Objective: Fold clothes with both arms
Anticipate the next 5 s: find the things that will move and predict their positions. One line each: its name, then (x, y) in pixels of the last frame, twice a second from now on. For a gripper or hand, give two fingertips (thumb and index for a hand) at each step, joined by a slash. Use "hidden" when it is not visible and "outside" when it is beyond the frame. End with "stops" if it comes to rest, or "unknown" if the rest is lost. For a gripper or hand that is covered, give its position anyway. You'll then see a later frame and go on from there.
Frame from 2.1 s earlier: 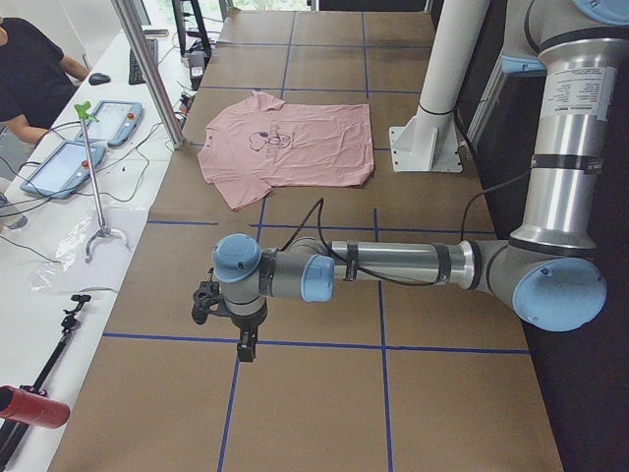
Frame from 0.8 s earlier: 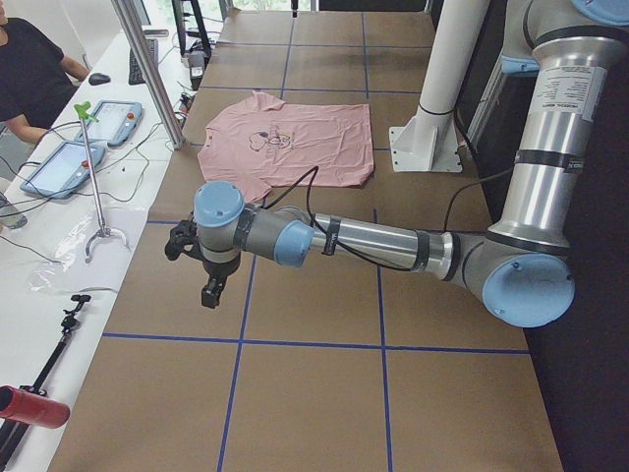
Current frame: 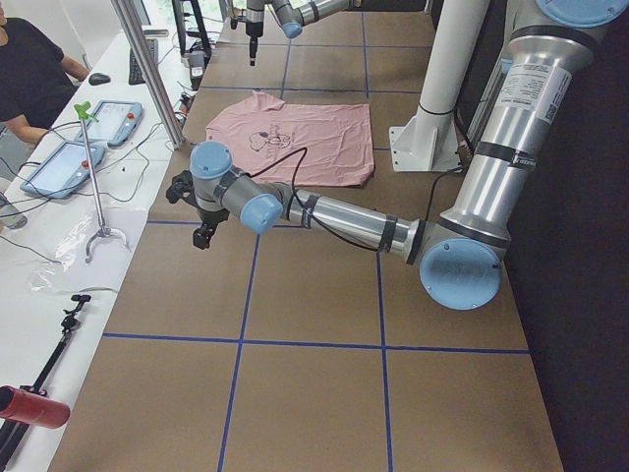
robot's left gripper: (206, 246)/(224, 221) (206, 231)/(221, 206) (206, 227)/(220, 202) stops
robot's right gripper: (254, 66)/(255, 59) (247, 89)/(248, 80) (252, 94)/(253, 85) (256, 94)/(256, 85) (258, 97)/(258, 88) (257, 97)/(257, 93) (256, 95)/(256, 95) (259, 96)/(259, 96) (252, 109)/(252, 109) (243, 114)/(243, 113) (243, 119)/(243, 113)

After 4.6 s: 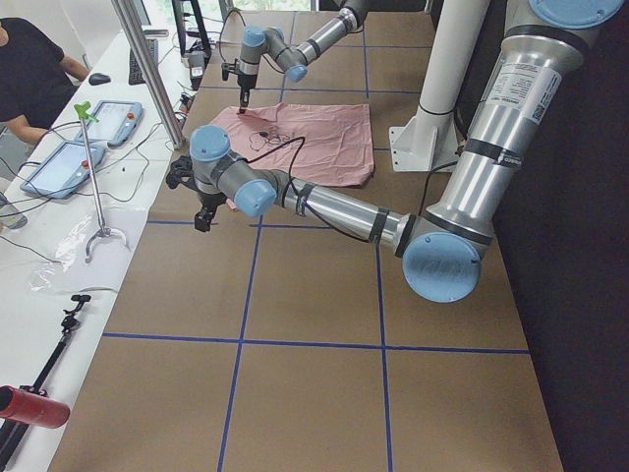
hand (person's right) on the left: (48, 132)/(54, 137) (48, 132)/(54, 137) (48, 132)/(54, 137) (48, 132)/(54, 137) (48, 132)/(54, 137) (52, 111)/(59, 116) (57, 85)/(65, 90) (79, 76)/(88, 80) (101, 72)/(111, 75) stops
robot's left gripper: (207, 228)/(222, 203) (207, 222)/(221, 198) (223, 204)/(228, 181) (233, 206)/(233, 185) (236, 212)/(236, 193) (235, 214)/(235, 196) (234, 213)/(234, 200) (234, 204)/(234, 204) (235, 182)/(235, 182) (244, 154)/(243, 154) (248, 154)/(247, 151)
robot's right gripper: (243, 115)/(243, 114) (244, 119)/(244, 111) (257, 102)/(260, 90) (279, 78)/(283, 66) (282, 75)/(286, 64) stops

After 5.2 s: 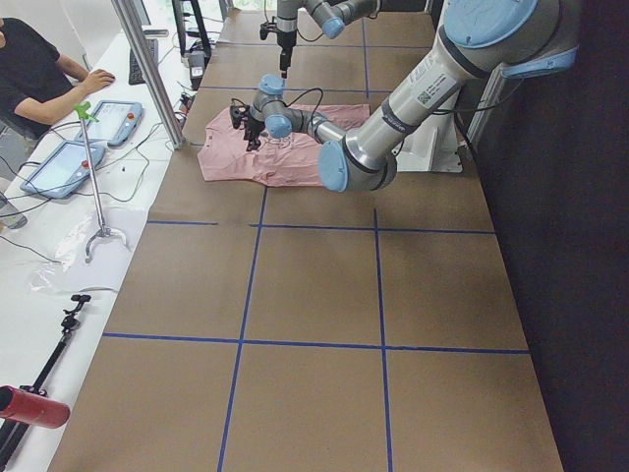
robot's left gripper: (248, 152)/(246, 144) (266, 146)/(263, 127) (289, 149)/(289, 129) (297, 148)/(298, 127) (298, 147)/(299, 125) (298, 146)/(299, 124) (298, 144)/(299, 123) (298, 145)/(299, 124) (298, 146)/(299, 125) (310, 153)/(308, 133) (343, 170)/(336, 152)
robot's right gripper: (285, 79)/(288, 68) (292, 78)/(296, 68) (317, 88)/(320, 80) (345, 105)/(347, 96) (358, 111)/(360, 100) (361, 111)/(363, 100) (364, 112)/(366, 101) (367, 111)/(367, 106) (366, 109)/(366, 108) (362, 105)/(362, 105) (358, 101)/(358, 100)

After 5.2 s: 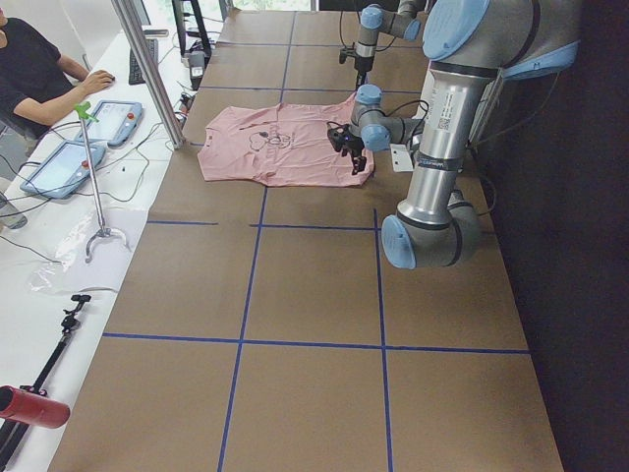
pink T-shirt: (288, 145) (288, 145) (288, 145) (288, 145) (288, 145) (288, 144) (289, 143) (296, 141) (308, 139) (310, 141) (303, 142)
hand (person's left) on the right: (85, 81)/(90, 80) (85, 81)/(90, 80) (85, 81)/(90, 80) (85, 81)/(90, 80) (85, 81)/(90, 80) (85, 81)/(90, 80) (85, 81)/(90, 80) (85, 81)/(90, 80) (85, 81)/(90, 80) (85, 81)/(90, 80) (107, 66)/(114, 63)
robot's left gripper: (352, 174)/(343, 157) (359, 185)/(349, 169) (363, 187)/(353, 172) (368, 187)/(359, 173) (366, 183)/(363, 178) (365, 176)/(365, 176) (366, 172)/(366, 172) (375, 164)/(375, 164) (394, 157)/(394, 157) (384, 155)/(384, 155) (346, 154)/(345, 154)
robot's right gripper: (358, 99)/(358, 99) (357, 99)/(357, 99) (357, 99)/(357, 99) (357, 99)/(357, 99) (357, 99)/(357, 99) (356, 98)/(356, 98) (357, 97)/(357, 96) (367, 90)/(367, 90) (389, 74)/(389, 74) (378, 75)/(378, 75) (332, 76)/(332, 76)

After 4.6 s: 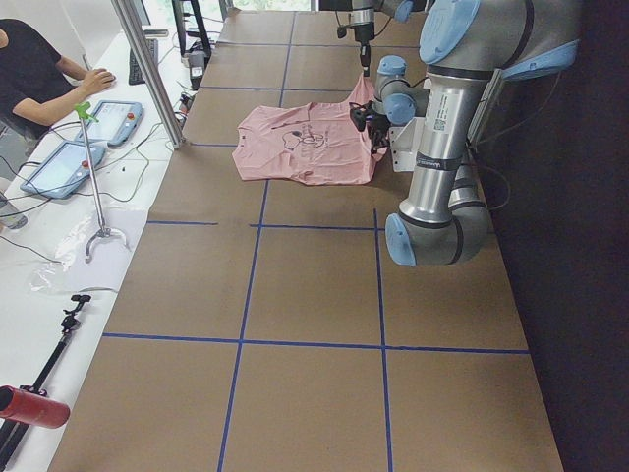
pink T-shirt: (310, 142) (300, 142) (291, 143) (286, 144) (282, 143) stops
hand (person's left) on the right: (85, 81)/(90, 80) (114, 61)/(122, 58) (144, 41)/(153, 36) (135, 38)/(144, 34) (125, 40)/(133, 38) (123, 41)/(132, 38) (123, 40)/(133, 37) stops
robot's left gripper: (376, 154)/(376, 154) (337, 155)/(337, 154) (296, 152)/(296, 152) (264, 161)/(264, 161) (252, 171)/(252, 171) (245, 176)/(245, 176) (244, 172)/(244, 172) (245, 171)/(243, 166) (246, 171)/(240, 153) (248, 165)/(243, 147) (249, 165)/(244, 146)
robot's right gripper: (369, 77)/(369, 77) (321, 75)/(321, 75) (288, 82)/(288, 82) (268, 92)/(268, 92) (256, 95)/(256, 95) (247, 96)/(248, 96) (247, 98)/(248, 98) (249, 101)/(252, 99) (258, 95)/(265, 89) (286, 99)/(293, 92) (302, 108)/(307, 99)

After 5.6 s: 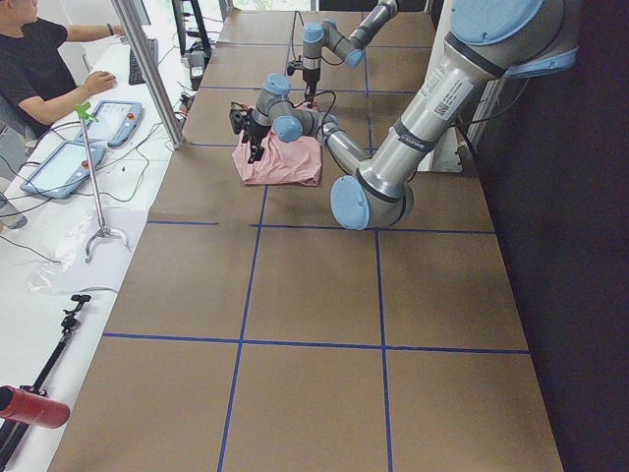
pink T-shirt: (279, 145) (288, 142) (299, 139) (313, 137) (326, 134) (329, 134) (329, 134) (328, 133) (324, 134) (309, 140) (301, 144)
robot's left gripper: (250, 163)/(245, 145) (250, 163)/(245, 144) (252, 165)/(246, 146) (255, 170)/(250, 151) (287, 172)/(279, 154) (311, 176)/(301, 161) (320, 180)/(310, 166) (317, 178)/(314, 173) (308, 173)/(308, 173) (275, 173)/(275, 173) (240, 161)/(240, 161)
robot's right gripper: (309, 109)/(311, 106) (322, 103)/(322, 103) (366, 107)/(366, 107) (391, 113)/(391, 110) (376, 107)/(377, 100) (363, 101)/(365, 95) (361, 100)/(363, 95) (361, 100)/(363, 95) (360, 99)/(362, 94) (356, 97)/(358, 92) (349, 94)/(352, 90)

